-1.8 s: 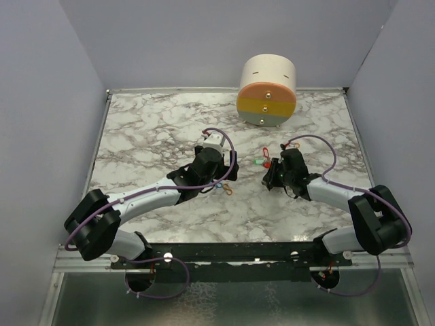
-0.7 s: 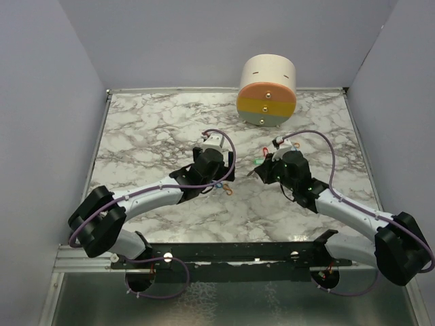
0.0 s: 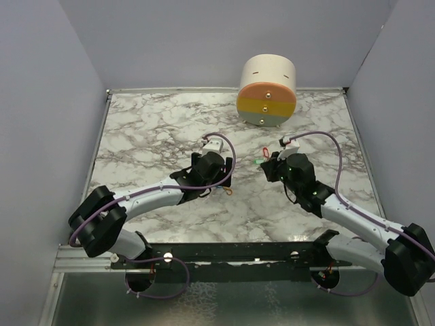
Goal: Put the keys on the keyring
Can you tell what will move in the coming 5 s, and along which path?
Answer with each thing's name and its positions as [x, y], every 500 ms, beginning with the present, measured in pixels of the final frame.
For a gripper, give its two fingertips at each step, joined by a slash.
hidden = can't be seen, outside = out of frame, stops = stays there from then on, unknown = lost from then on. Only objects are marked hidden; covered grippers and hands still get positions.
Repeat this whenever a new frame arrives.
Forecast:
key with black tag: [264, 167] [264, 168] [264, 168] [266, 168] [270, 166] [274, 166] stops
robot's left gripper: [207, 171]/[229, 174] [207, 177]/[229, 181] [206, 176]/[228, 180] [212, 180]/[233, 185] [216, 185]/[238, 189] [220, 192]/[242, 193] [222, 196]/[241, 195] [222, 191]/[237, 189] [222, 190]/[233, 188] [221, 190]/[230, 189] [222, 189]/[229, 189]
robot's right gripper: [262, 164]/[262, 164] [264, 165]/[264, 165] [265, 164]/[265, 164] [265, 164]/[266, 164] [271, 162]/[271, 162] [276, 161]/[276, 161] stops

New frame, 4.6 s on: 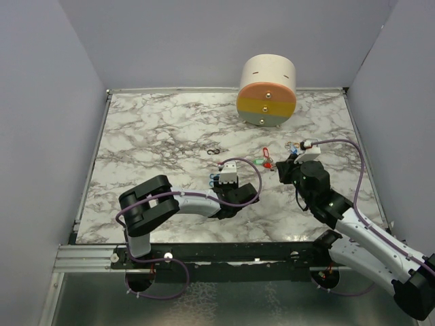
key with black tag: [275, 168] [275, 168] [275, 168] [274, 170] [273, 170] [273, 170] [273, 170] [269, 172] [264, 173] [259, 176] [256, 177]
robot's left gripper: [221, 189]/[229, 189] [223, 188]/[230, 188] [226, 188]/[229, 188] [225, 190]/[228, 190] [225, 191]/[228, 192] [225, 190]/[234, 191] [230, 191]/[232, 191] [231, 190]/[231, 190] [237, 178]/[237, 178] [242, 174]/[242, 174] [244, 173]/[245, 173]
robot's right gripper: [277, 163]/[278, 163] [277, 163]/[278, 163] [277, 163]/[278, 163] [275, 165]/[275, 165] [274, 165]/[275, 165] [274, 165]/[275, 165] [275, 165]/[275, 165] [272, 166]/[273, 166] [264, 169]/[264, 169] [254, 172]/[255, 172] [250, 175]/[251, 175]

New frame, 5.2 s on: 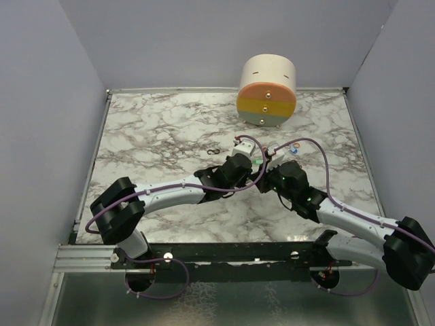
key with black tag: [255, 178] [255, 178] [255, 178] [255, 178] [255, 177] [257, 174] [259, 175] [271, 174] hidden hidden hidden
orange carabiner keyring: hidden hidden hidden hidden hidden [253, 174] [255, 176] [270, 173] hidden hidden hidden
robot's left gripper: [245, 174]/[245, 174] [246, 175]/[246, 175] [246, 175]/[247, 175] [246, 177]/[246, 177] [246, 177]/[247, 178] [229, 173]/[246, 180] [213, 168]/[237, 172] stops
robot's right gripper: [250, 176]/[250, 175] [250, 176]/[250, 175] [250, 175]/[251, 175] [252, 174]/[252, 174] [252, 174]/[253, 173] [256, 170]/[256, 170] [259, 170]/[259, 170] [278, 170]/[278, 170] [297, 180]/[298, 180] [298, 180]/[308, 188] [289, 173]/[303, 180]

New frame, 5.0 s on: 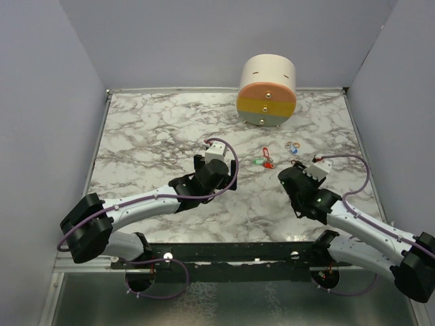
robot's right gripper: [290, 173]/[303, 181] [273, 167]/[279, 168] [275, 164]/[282, 166] [272, 164]/[279, 166] [273, 162]/[278, 164] [275, 162]/[277, 162] [274, 161]/[279, 162] [274, 162]/[278, 164] stops

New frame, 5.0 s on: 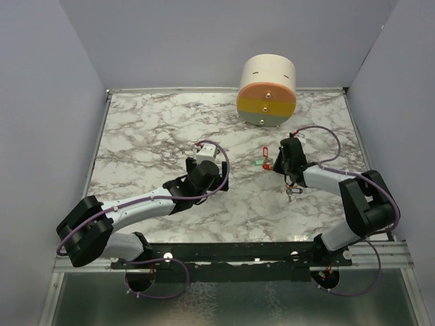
key with red tag: [268, 165] [271, 166] [271, 164] [272, 162] [273, 159] [275, 156] [273, 158] stops
robot's left gripper: [204, 173]/[227, 176] [204, 173]/[227, 176] [204, 174]/[227, 177] [205, 173]/[228, 176] [205, 173]/[228, 176] [206, 172]/[229, 176] [203, 168]/[226, 170] [203, 171]/[225, 172] [209, 179]/[230, 182] [211, 191]/[231, 196] [215, 187]/[236, 191]
robot's right gripper: [276, 165]/[276, 165] [278, 162]/[279, 163] [280, 159]/[280, 159] [278, 158]/[279, 158] [285, 148]/[286, 148] [286, 148]/[287, 148] [281, 151]/[282, 151] stops

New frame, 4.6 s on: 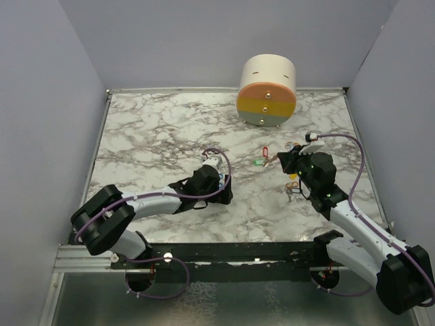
blue carabiner keyring: [218, 184] hidden hidden hidden hidden hidden hidden hidden hidden hidden [219, 163]
robot's left gripper: [211, 191]/[232, 195] [217, 185]/[237, 189] [217, 176]/[238, 179] [216, 167]/[236, 169] [207, 162]/[227, 162] [208, 160]/[228, 161] [213, 155]/[233, 156] [208, 157]/[228, 158] [203, 159]/[218, 159] stops

